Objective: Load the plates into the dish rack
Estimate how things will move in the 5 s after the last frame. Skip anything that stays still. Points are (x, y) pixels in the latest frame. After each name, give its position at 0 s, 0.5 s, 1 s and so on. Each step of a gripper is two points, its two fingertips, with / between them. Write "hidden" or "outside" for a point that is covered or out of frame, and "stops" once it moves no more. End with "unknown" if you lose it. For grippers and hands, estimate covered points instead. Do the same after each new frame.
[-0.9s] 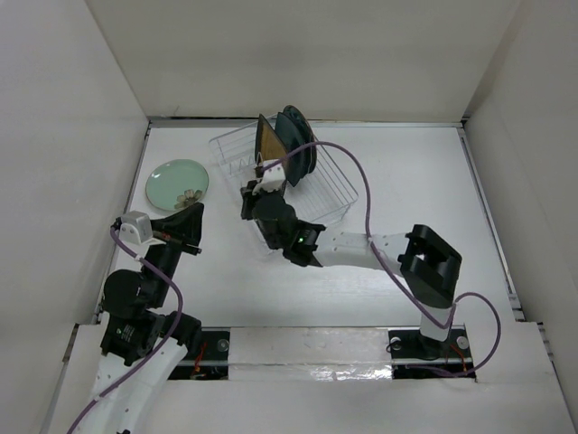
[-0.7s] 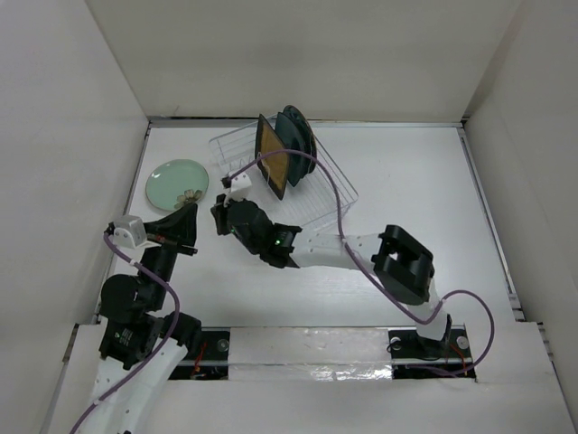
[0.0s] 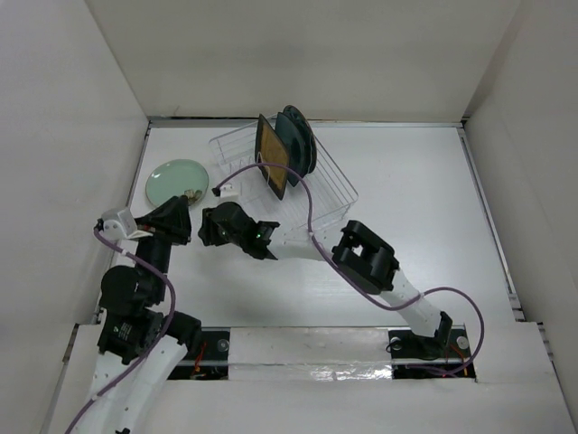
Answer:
light green flower plate: (177, 184) (177, 184) (177, 184) (177, 184) (178, 183) (180, 182) (176, 182) (180, 168) (219, 171) (244, 179) (255, 176)
robot's left gripper: (176, 195)/(184, 194) (177, 161)/(189, 155) (150, 207)/(161, 189) (161, 219)/(167, 202) (164, 209)/(167, 197) (169, 204)/(169, 201) (157, 200)/(158, 198) (151, 185)/(152, 183) (186, 186)/(188, 185) (213, 190)/(214, 189) (217, 190)/(220, 189)
robot's right gripper: (199, 233)/(210, 230) (206, 262)/(206, 262) (259, 277)/(259, 277) (271, 265)/(273, 262) (293, 240)/(295, 239) (305, 232)/(307, 231) (296, 235)/(305, 229) (276, 226)/(295, 213) (257, 181)/(278, 172) (258, 187)/(270, 181) (270, 181)/(272, 180)

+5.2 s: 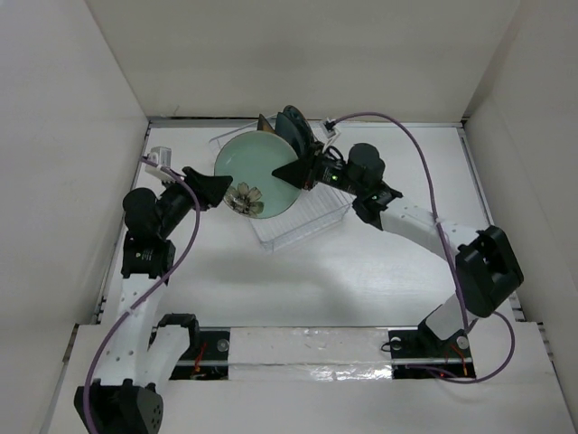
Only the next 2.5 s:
light green flower plate: (258, 175) (284, 132) (267, 139) (253, 150) (250, 159) (251, 161)
robot's left gripper: (216, 176)/(228, 176) (194, 169)/(219, 169) (196, 172)/(222, 173) stops
robot's right gripper: (275, 170)/(276, 169) (296, 131)/(299, 131) (277, 133)/(281, 132) (263, 147)/(267, 146) (255, 160)/(258, 159) (242, 150)/(269, 141)

